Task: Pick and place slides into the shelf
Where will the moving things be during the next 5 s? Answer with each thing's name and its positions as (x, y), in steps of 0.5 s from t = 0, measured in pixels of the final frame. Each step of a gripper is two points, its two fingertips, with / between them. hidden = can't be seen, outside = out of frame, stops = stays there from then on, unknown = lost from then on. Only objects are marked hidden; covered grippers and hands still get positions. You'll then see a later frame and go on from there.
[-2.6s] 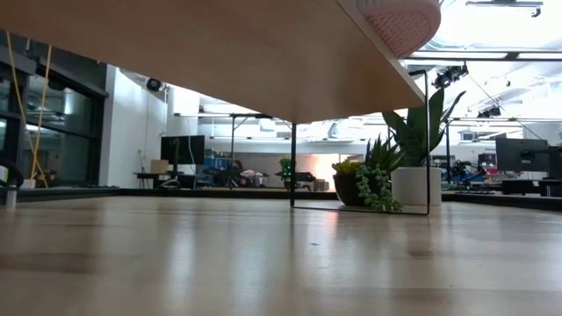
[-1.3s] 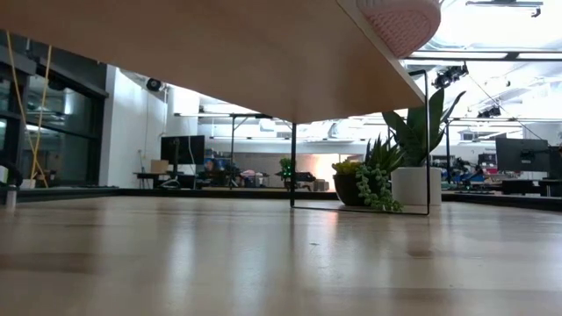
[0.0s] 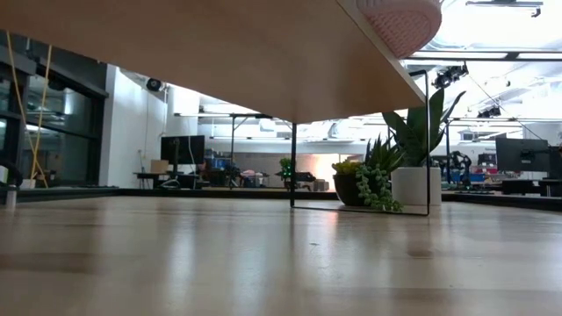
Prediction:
pink slide sandal: hidden hidden hidden hidden hidden (388, 15) (384, 18) (380, 21) (379, 30) (382, 41) (384, 47)
right gripper: outside outside outside outside outside (425, 19)/(423, 10) (422, 22)/(420, 13) (419, 25)/(417, 16) (420, 32)/(418, 23) (426, 44)/(421, 27) (438, 53)/(423, 28)

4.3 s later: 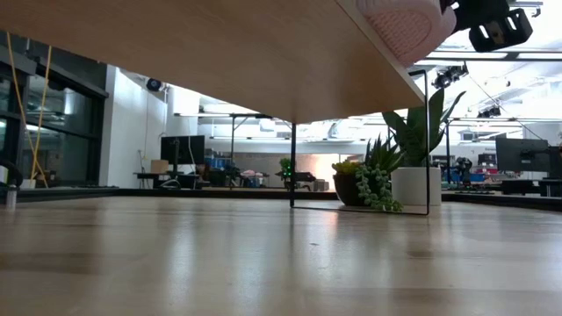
pink slide sandal: (382, 40) (383, 43) (385, 52) (385, 52) (385, 51) (385, 51) (385, 51) (385, 51) (383, 49) (377, 45) (371, 48)
left gripper: outside outside outside outside outside outside outside (268, 72)/(266, 45) (273, 74)/(271, 53) (269, 71)/(268, 62) (261, 66)/(260, 59)
right gripper: (425, 40)/(422, 30) (428, 48)/(419, 23) (453, 61)/(429, 37) (441, 53)/(424, 27) (419, 45)/(411, 22) (406, 40)/(403, 27) stops

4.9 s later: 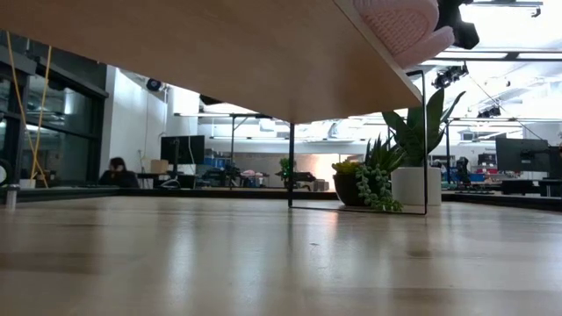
pink slide sandal: (371, 47) (371, 48) (371, 49) (370, 50) (366, 56) stops
right gripper: (403, 36)/(401, 27) (407, 39)/(403, 25) (410, 42)/(404, 22) (427, 64)/(414, 24) (438, 67)/(421, 25) (432, 50)/(420, 12) outside outside outside outside outside

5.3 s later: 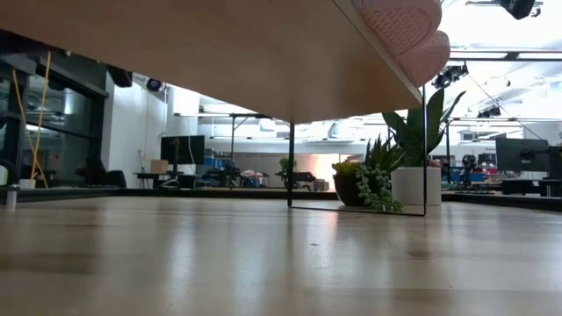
left gripper: (162, 38)/(160, 32) (146, 54)/(143, 49) (137, 72)/(134, 68) (138, 78)/(135, 74) (143, 73)/(140, 70) stops
right gripper: outside outside outside outside outside outside outside outside (470, 0)/(473, 0) (461, 1)/(465, 1) (452, 19)/(455, 14)

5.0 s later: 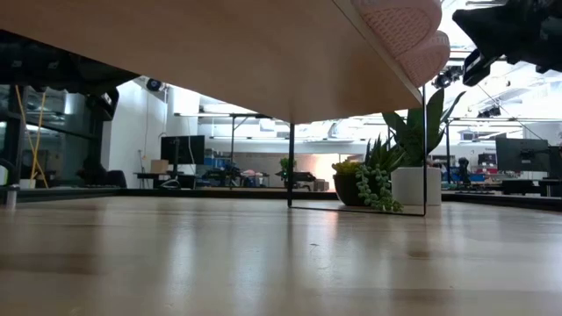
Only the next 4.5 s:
right gripper: (452, 18)/(456, 12) (449, 44)/(452, 39) (440, 77)/(443, 73) (437, 81)/(441, 77) stops

